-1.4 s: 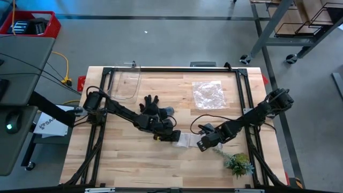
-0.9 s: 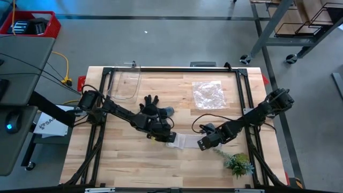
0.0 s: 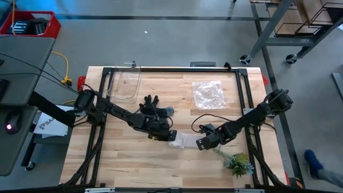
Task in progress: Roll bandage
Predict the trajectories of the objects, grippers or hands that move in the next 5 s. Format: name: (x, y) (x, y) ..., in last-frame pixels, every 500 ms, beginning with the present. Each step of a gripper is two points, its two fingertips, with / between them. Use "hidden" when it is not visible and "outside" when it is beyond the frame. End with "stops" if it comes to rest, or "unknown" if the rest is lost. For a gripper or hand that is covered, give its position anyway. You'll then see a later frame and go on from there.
robot's left gripper: (171, 140)/(171, 140) (164, 136)/(164, 136) (166, 138)/(166, 138) (171, 139)/(171, 139) (176, 141)/(176, 141) (176, 140)/(179, 141) (173, 130)/(177, 131) (152, 133)/(156, 134) (167, 137)/(170, 137) (173, 140)/(176, 140) (176, 141)/(179, 141)
robot's right gripper: (205, 144)/(205, 144) (202, 143)/(202, 143) (195, 145)/(195, 145) (195, 145)/(195, 145) (195, 144)/(195, 144) (194, 145)/(194, 145) (194, 145)/(194, 145) (199, 143)/(199, 143) (201, 139)/(201, 139) (205, 136)/(205, 136) (205, 136)/(205, 136)

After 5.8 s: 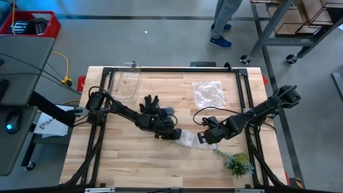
white bandage: (196, 140) (195, 140) (195, 141) (195, 141) (193, 142) (186, 144) (186, 146) (187, 146) (189, 146) stops
robot's left gripper: (175, 138)/(178, 138) (176, 133)/(179, 134) (176, 134)/(180, 135) (177, 137)/(181, 137) (174, 136)/(174, 137) (166, 142)/(166, 142) (165, 144)/(165, 144) (166, 143)/(166, 143) (170, 143)/(170, 143) (175, 143)/(175, 143) (178, 141)/(179, 141)
robot's right gripper: (204, 136)/(204, 136) (204, 136)/(204, 136) (204, 136)/(204, 136) (203, 136)/(203, 136) (204, 139)/(204, 139) (199, 146)/(199, 146) (205, 147)/(205, 147) stops

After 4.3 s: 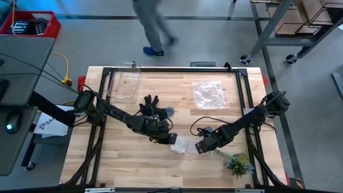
white bandage: (190, 146) (191, 145) (192, 145) (191, 145) (189, 144) (189, 144) (189, 144) (190, 144) (189, 144) (187, 143) (184, 141)
robot's left gripper: (172, 143)/(172, 143) (178, 141)/(179, 141) (178, 140)/(179, 141) (179, 140)/(181, 140) (178, 130)/(180, 130) (167, 139)/(170, 139) (172, 139)/(177, 140) (169, 141)/(174, 142) (172, 142)/(174, 143) (167, 136)/(167, 136) (169, 139)/(169, 139)
robot's right gripper: (206, 147)/(206, 147) (206, 147)/(206, 147) (206, 147)/(206, 147) (204, 147)/(204, 147) (203, 147)/(203, 147) (203, 147)/(203, 147) (203, 147)/(203, 147) (203, 147)/(203, 147) (203, 148)/(203, 148) (199, 147)/(199, 147) (195, 148)/(195, 148)

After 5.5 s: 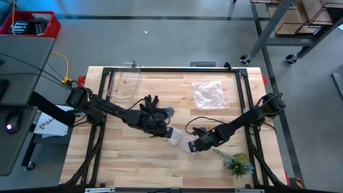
white bandage: (182, 140) (183, 140) (184, 140) (185, 142) (186, 143) (186, 143) (186, 142) (187, 141) (188, 141) (189, 141) (192, 139)
robot's left gripper: (167, 134)/(167, 134) (170, 133)/(170, 133) (173, 135)/(173, 135) (177, 138)/(177, 138) (180, 141)/(181, 142) (182, 142)/(185, 143) (178, 129)/(181, 131) (167, 119)/(170, 122) (164, 118)/(167, 120) stops
robot's right gripper: (198, 149)/(198, 149) (198, 148)/(198, 148) (198, 148)/(198, 148) (197, 147)/(197, 147) (197, 147)/(197, 147) (197, 147)/(197, 147) (197, 147)/(197, 147) (198, 147)/(198, 147) (200, 145)/(200, 145) (200, 145)/(200, 145) (204, 140)/(204, 140)

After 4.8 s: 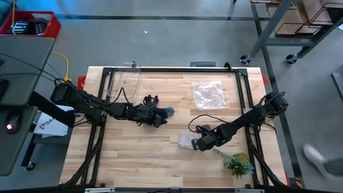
white bandage: (189, 140) (194, 138) (195, 138) (195, 138) (196, 138) (195, 138) (192, 137) (189, 135) stops
robot's left gripper: (164, 121)/(167, 122) (170, 125)/(172, 127) (172, 134)/(175, 137) (173, 132)/(176, 135) (175, 138)/(178, 141) (179, 137)/(182, 140) (179, 137)/(182, 140) (179, 137)/(182, 140) (179, 135)/(182, 138) (174, 137)/(176, 140) (167, 139)/(170, 142)
robot's right gripper: (201, 144)/(201, 144) (205, 139)/(205, 139) (208, 144)/(208, 144) (202, 143)/(208, 142) (205, 141)/(205, 141) (203, 143)/(203, 143) (201, 138)/(201, 138) (196, 134)/(196, 134) (189, 135)/(192, 133) (204, 126)/(208, 124) (205, 125)/(205, 125)

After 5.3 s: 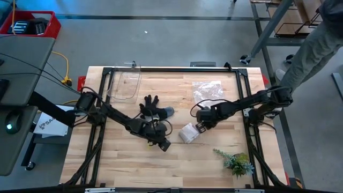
robot's left gripper: (165, 143)/(167, 145) (176, 135)/(176, 135) (174, 144)/(174, 144) (175, 141)/(175, 141) (175, 135)/(175, 135) (174, 139)/(174, 139) (174, 135)/(174, 135) (174, 107)/(174, 107) (172, 104)/(172, 104) (172, 96)/(172, 96) (171, 94)/(171, 94)
robot's right gripper: (205, 127)/(205, 127) (199, 131)/(199, 131) (197, 132)/(197, 132) (197, 138)/(197, 138) (201, 134)/(201, 134) (198, 134)/(198, 134) (202, 135)/(202, 135) (215, 109)/(215, 109) (213, 88)/(220, 89) (215, 87)/(223, 88) (213, 88)/(220, 88)

